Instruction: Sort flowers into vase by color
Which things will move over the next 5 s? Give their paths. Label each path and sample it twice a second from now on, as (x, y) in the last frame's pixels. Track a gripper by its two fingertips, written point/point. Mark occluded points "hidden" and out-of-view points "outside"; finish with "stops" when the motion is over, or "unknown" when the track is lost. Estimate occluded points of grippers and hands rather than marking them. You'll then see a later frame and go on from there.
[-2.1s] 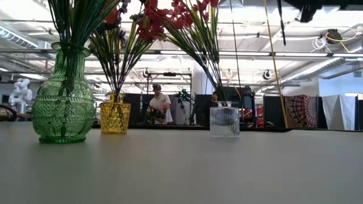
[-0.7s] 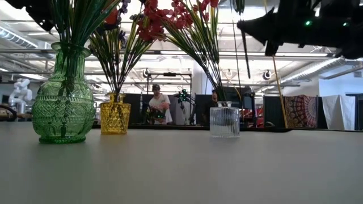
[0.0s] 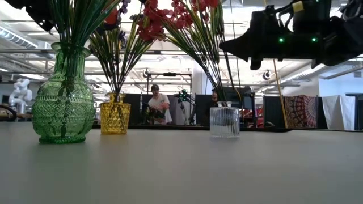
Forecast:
pink artificial flower with green stem: (223, 39) (220, 41) (217, 43) (214, 46) (214, 50) (216, 53) stops
robot's left gripper: (62, 19)/(52, 9) (61, 19)/(52, 9) (61, 20)/(52, 10) (61, 20)/(52, 9) (61, 20)/(51, 9) (60, 19)/(50, 8) (60, 19)/(50, 8) (55, 23)/(46, 12) (49, 28)/(40, 18) (41, 23)/(28, 12) (57, 30)/(47, 19)
robot's right gripper: (219, 48)/(219, 48) (216, 48)/(216, 48) (211, 52)/(211, 52) (211, 57)/(211, 57) (210, 69)/(210, 69) (212, 81)/(212, 81) (211, 78)/(212, 79) (219, 59)/(221, 63) (236, 43)/(237, 49) (264, 43)/(261, 51) (286, 74)/(283, 81)

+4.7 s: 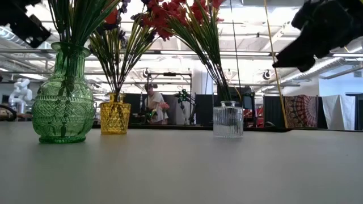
robot's left gripper: (42, 34)/(30, 24) (68, 20)/(58, 8) (76, 32)/(66, 21) (74, 37)/(64, 26) (77, 38)/(68, 27) (80, 40)/(72, 29) stops
robot's right gripper: (275, 56)/(271, 64) (286, 74)/(282, 81) (285, 56)/(277, 63) (298, 44)/(287, 55) (312, 19)/(298, 33) (308, 49)/(298, 64) stops

